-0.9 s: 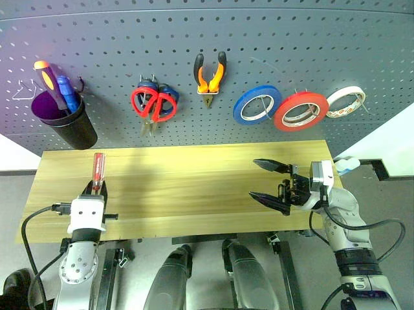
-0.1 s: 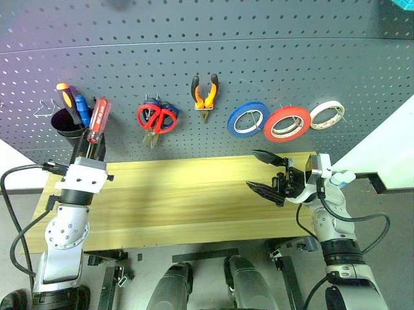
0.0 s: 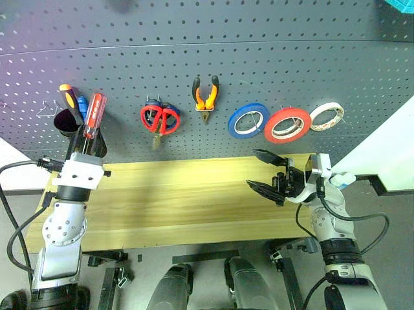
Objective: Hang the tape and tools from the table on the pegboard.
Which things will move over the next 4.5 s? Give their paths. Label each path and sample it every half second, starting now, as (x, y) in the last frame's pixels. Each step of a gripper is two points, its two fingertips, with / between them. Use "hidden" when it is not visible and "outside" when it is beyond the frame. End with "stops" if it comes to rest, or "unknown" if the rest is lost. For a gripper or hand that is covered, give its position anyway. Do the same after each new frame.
red-handled screwdriver: (93, 121) (73, 73) (67, 66) (69, 95) (71, 124) (84, 127) (88, 126) (90, 127) (96, 129) (102, 131)
left gripper: (83, 123)/(99, 127) (64, 76)/(81, 81) (57, 66)/(77, 71) (51, 86)/(78, 91) (45, 105)/(80, 111) (55, 89)/(101, 98) (116, 103)/(153, 122) (151, 142)/(177, 163) (133, 170)/(160, 183) (115, 198)/(144, 204)
right gripper: (246, 180)/(252, 150) (244, 178)/(251, 149) (245, 178)/(252, 149) (248, 178)/(255, 149) (250, 179)/(258, 150) (251, 178)/(259, 149) (249, 176)/(258, 149) (252, 181)/(264, 157) (265, 189)/(285, 175) (278, 197)/(306, 192)

